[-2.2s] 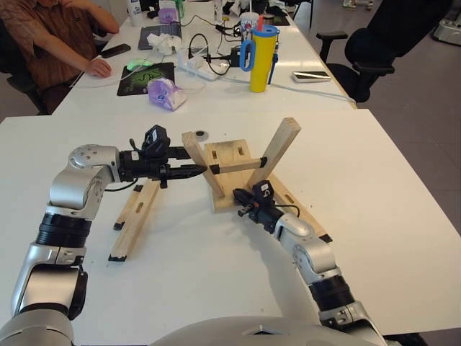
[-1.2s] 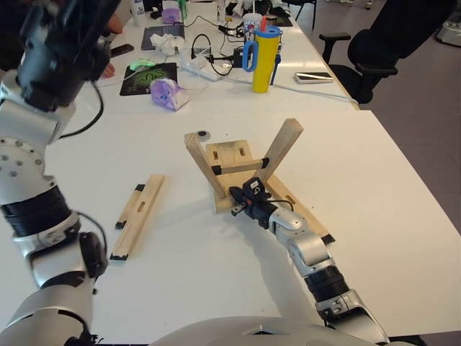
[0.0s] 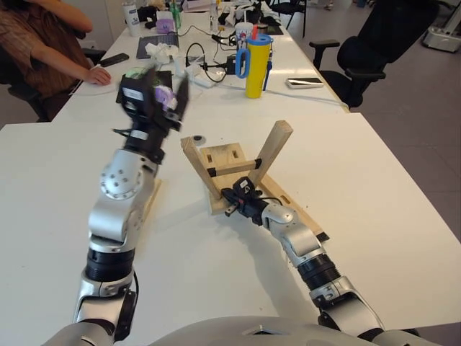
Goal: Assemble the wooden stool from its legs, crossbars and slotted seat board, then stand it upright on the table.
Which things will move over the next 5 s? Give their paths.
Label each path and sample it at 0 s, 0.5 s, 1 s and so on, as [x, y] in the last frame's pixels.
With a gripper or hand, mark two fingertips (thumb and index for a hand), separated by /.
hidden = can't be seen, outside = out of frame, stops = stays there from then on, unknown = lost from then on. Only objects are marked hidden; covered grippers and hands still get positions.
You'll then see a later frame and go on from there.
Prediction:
slotted wooden seat board: [230, 178] [230, 178] [229, 178] [224, 178] [218, 181] [212, 190] [208, 196] [209, 194] [219, 194] [223, 206] [223, 206]
wooden stool leg: [200, 168] [201, 169] [200, 169] [188, 166] [174, 163] [157, 160] [149, 155] [153, 152] [186, 135] [238, 135] [240, 134]
wooden stool leg: [269, 156] [271, 157] [271, 158] [261, 161] [244, 169] [218, 184] [191, 192] [185, 190] [170, 172] [178, 146] [180, 144]
short wooden crossbar with black ends: [235, 168] [237, 169] [236, 170] [225, 170] [209, 173] [187, 178] [169, 177] [169, 172] [182, 154] [209, 145] [211, 144]
left gripper: [187, 74]/[155, 66] [183, 128]/[156, 122] [177, 169]/[154, 165] [160, 161]/[137, 158] [146, 177]/[128, 168] [148, 227]/[141, 206] [194, 260]/[190, 239] [204, 255]/[197, 235] [193, 226]/[182, 209] [178, 187]/[165, 176] [130, 161]/[119, 161]
right gripper: [221, 191]/[225, 188] [240, 192]/[243, 189] [255, 190]/[259, 187] [258, 174]/[262, 171] [245, 166]/[249, 162] [214, 166]/[218, 163] [217, 161]/[221, 158] [242, 182]/[245, 179] [237, 206]/[239, 202] [209, 220]/[211, 216] [220, 180]/[223, 176]
hand on the left: [105, 71]/[112, 78] [106, 67]/[112, 73] [106, 64]/[112, 70] [105, 64]/[112, 70] [106, 64]/[113, 70] [108, 62]/[116, 67] [103, 56]/[110, 61] [88, 60]/[93, 63] [87, 56]/[91, 60] stops
hand on the right: [26, 2]/[17, 0] outside outside outside outside outside [97, 52]/[102, 55] outside [85, 51]/[82, 56] stops

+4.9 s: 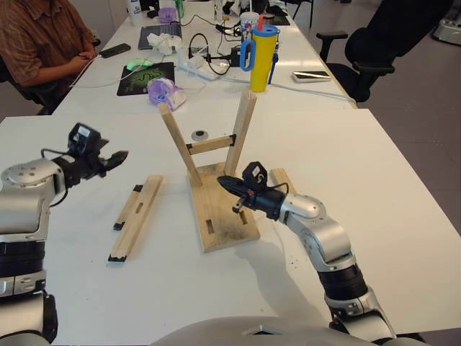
short wooden crossbar with black ends: [128, 208] [128, 208] [130, 207] [132, 204] [153, 112] [197, 62] [215, 87] [233, 112] [265, 148] [300, 179] [309, 181]
left gripper: [129, 151]/[117, 151] [133, 200]/[125, 197] [135, 209]/[127, 205] [135, 208]/[127, 203] [159, 119]/[149, 116] [203, 71]/[191, 69] [218, 91]/[209, 87] [234, 111]/[227, 106] [231, 124]/[225, 120] [214, 128]/[206, 126] [214, 132]/[207, 130]
right gripper: [217, 180]/[220, 176] [230, 180]/[234, 177] [230, 180]/[233, 177] [231, 176]/[235, 173] [244, 134]/[250, 131] [255, 88]/[262, 87] [253, 92]/[261, 91] [251, 97]/[260, 95] [269, 125]/[279, 122] [302, 165]/[311, 160] [311, 167]/[321, 162]
hand on the left: [84, 55]/[91, 60] [84, 55]/[91, 60] [85, 56]/[91, 60] [86, 59]/[92, 61] [88, 58]/[94, 61] [91, 56]/[97, 57] [95, 51]/[101, 50] [98, 46]/[104, 43] [105, 45]/[112, 44] [113, 47]/[119, 50] [113, 47]/[119, 49]
hand on the right: [84, 53]/[79, 55] [84, 53]/[79, 55] [85, 53]/[80, 55] [88, 53]/[85, 57] [88, 51]/[84, 55] [83, 45]/[78, 47] [72, 31]/[67, 30] [61, 17]/[56, 13] [56, 9]/[51, 2] [58, 10]/[53, 3] outside

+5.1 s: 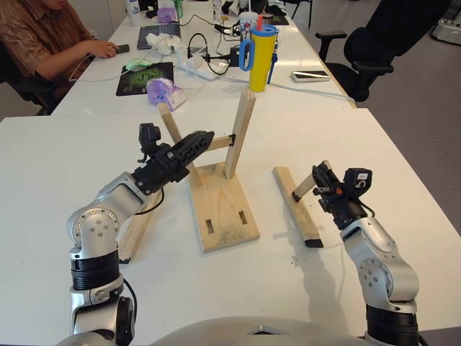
slotted wooden seat board: [223, 206] [223, 206] [223, 206] [223, 206] [223, 206] [223, 206] [223, 206] [221, 201] [219, 192] stops
wooden stool leg: [239, 135] [239, 135] [239, 135] [239, 135] [239, 135] [240, 134] [240, 134] [242, 131] [245, 127] stops
wooden stool leg: [179, 144] [179, 144] [179, 144] [179, 144] [179, 144] [179, 144] [180, 144] [182, 139] [187, 130] [189, 128] [190, 126]
short wooden crossbar with black ends: [210, 145] [210, 145] [210, 145] [210, 145] [210, 145] [210, 145] [211, 145] [213, 140] [216, 133] stops
short wooden crossbar with black ends: [310, 181] [304, 180] [299, 178] [301, 177] [300, 177] [299, 177] [299, 177] [299, 177] [299, 177] [296, 153] [288, 92]
wooden stool leg: [298, 206] [297, 204] [296, 201] [296, 201] [296, 201] [296, 200] [296, 200] [296, 200] [295, 200] [279, 178] [240, 122]
left gripper: [215, 133]/[207, 131] [212, 132]/[204, 130] [210, 131]/[202, 130] [213, 131]/[205, 130] [222, 146]/[213, 142] [226, 197]/[218, 187] [222, 244]/[214, 227] [211, 245]/[203, 225] [206, 230]/[198, 211] [211, 201]/[201, 185] [215, 139]/[206, 132]
right gripper: [313, 167]/[323, 162] [302, 167]/[311, 163] [291, 173]/[304, 169] [297, 108]/[315, 104] [293, 112]/[311, 108] [312, 130]/[331, 128] [325, 157]/[349, 154] [302, 197]/[327, 190] [289, 208]/[310, 201] [280, 193]/[296, 188] [254, 151]/[265, 145]
hand on the left: [113, 47]/[119, 49] [113, 48]/[118, 49] [111, 47]/[116, 49] [119, 43]/[124, 46] [125, 43]/[129, 47] [125, 45]/[129, 49] [125, 45]/[130, 50] [126, 46]/[130, 50] [121, 46]/[126, 50] [115, 46]/[119, 50] [113, 46]/[117, 50]

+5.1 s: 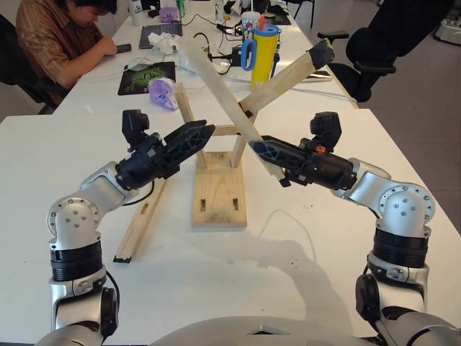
slotted wooden seat board: [219, 189] [219, 189] [219, 189] [219, 189] [222, 185] [225, 183] [226, 182] [226, 182] [225, 182] stops
wooden stool leg: [248, 125] [248, 125] [248, 125] [248, 125] [246, 120] [245, 117] [244, 115] [244, 115] [248, 117] [252, 119] [251, 120]
short wooden crossbar with black ends: [286, 79] [274, 100] [272, 103] [197, 136] [193, 140] [198, 146] [217, 154] [231, 166] [229, 169] [227, 173] [224, 174]
wooden stool leg: [233, 110] [226, 141] [226, 146] [161, 159] [158, 160] [164, 162] [182, 167] [194, 169] [192, 170] [189, 171] [187, 171]
left gripper: [215, 127]/[207, 121] [210, 109]/[200, 108] [215, 118]/[205, 118] [156, 141]/[149, 136] [156, 146]/[151, 139] [166, 152]/[161, 143] [187, 159]/[182, 148] [203, 171]/[198, 153] [180, 188]/[175, 176] [156, 204]/[151, 199] [148, 214]/[140, 210]
right gripper: [249, 143]/[259, 136] [251, 172]/[258, 158] [252, 177]/[258, 161] [231, 214]/[237, 192] [241, 215]/[245, 192] [244, 217]/[248, 193] [239, 219]/[243, 195] [238, 218]/[243, 195] [232, 219]/[241, 197] [227, 219]/[239, 199] [223, 218]/[236, 199]
hand on the left: [112, 46]/[117, 50] [112, 46]/[116, 51] [114, 45]/[119, 49] [115, 44]/[120, 47] [117, 45]/[123, 49] [113, 41]/[115, 43] [97, 31]/[94, 27] [116, 45]/[121, 50] [117, 46]/[122, 51] [119, 47]/[124, 52] [119, 50]/[125, 54]

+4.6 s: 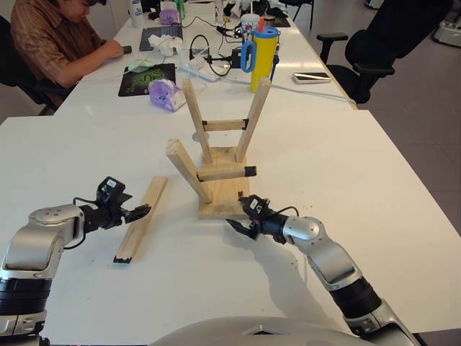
short wooden crossbar with black ends: [226, 174] [224, 174] [221, 173] [219, 168] stops
wooden stool leg: [189, 171] [186, 172] [183, 171] [181, 165] stops
wooden stool leg: [141, 218] [139, 217] [133, 180] [126, 25] [277, 58] [308, 124] [307, 148] [307, 152] [305, 156] [293, 153] [273, 148]
left gripper: [151, 208]/[146, 204] [148, 216]/[138, 211] [141, 189]/[128, 184] [140, 27]/[127, 26] [271, 91]/[254, 84] [292, 160]/[277, 145] [288, 180]/[274, 163] [289, 178]/[276, 158] [272, 191]/[257, 169] [239, 220]/[223, 197] [232, 225]/[219, 202]
right gripper: [226, 219]/[238, 200] [223, 217]/[236, 198] [219, 214]/[233, 196] [227, 203]/[242, 188] [276, 166]/[282, 155] [319, 125]/[315, 133] [328, 117]/[316, 120] [328, 121]/[316, 120] [321, 131]/[315, 127] [301, 137]/[303, 129] [279, 137]/[281, 125]

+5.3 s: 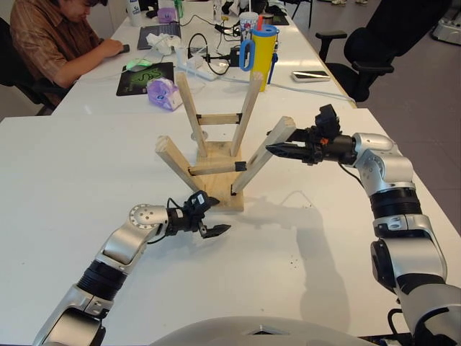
slotted wooden seat board: [218, 175] [215, 176] [211, 176] [206, 175] [205, 173] stops
wooden stool leg: [247, 114] [243, 115] [237, 115] [233, 115] [234, 114] [234, 112] [235, 110] [233, 111] stops
wooden stool leg: [192, 114] [188, 116] [183, 116] [179, 114] [180, 112] [181, 110] [181, 108] [179, 109] [180, 110] [181, 111] [177, 110]
short wooden crossbar with black ends: [219, 119] [215, 120] [211, 120] [207, 119] [207, 118] [208, 116] [209, 114] [206, 115] [207, 116] [207, 116] [204, 115]
short wooden crossbar with black ends: [218, 169] [215, 169] [208, 170] [200, 166] [198, 163] stops
wooden stool leg: [180, 165] [177, 167] [170, 167] [163, 163] [163, 160] [162, 155] [161, 150] [159, 153] [162, 154] [164, 156] [160, 156]
wooden stool leg: [263, 155] [254, 161] [244, 164] [235, 162] [233, 159] [233, 157] stops
left gripper: [231, 226]/[220, 202] [233, 226]/[220, 202] [233, 223]/[220, 200] [224, 166]/[200, 132] [216, 103]/[180, 59] [213, 154]/[185, 120] [210, 204]/[189, 182] [212, 204]/[192, 188] [215, 204]/[195, 189] [215, 208]/[196, 192] [206, 221]/[192, 205]
right gripper: [265, 147]/[267, 133] [253, 161]/[253, 143] [242, 164]/[241, 146] [232, 162]/[233, 144] [229, 156]/[232, 138] [228, 149]/[232, 128] [227, 142]/[233, 117] [268, 0]/[285, 0] [266, 60]/[280, 56] [254, 121]/[265, 115] [211, 172]/[218, 168]
hand on the left: [119, 45]/[124, 48] [115, 48]/[120, 51] [115, 45]/[120, 48] [116, 45]/[121, 49] [117, 45]/[122, 49] [119, 45]/[124, 49] [121, 45]/[126, 48] [115, 48]/[120, 53] [118, 46]/[122, 51] [117, 45]/[122, 49] [109, 47]/[114, 51]

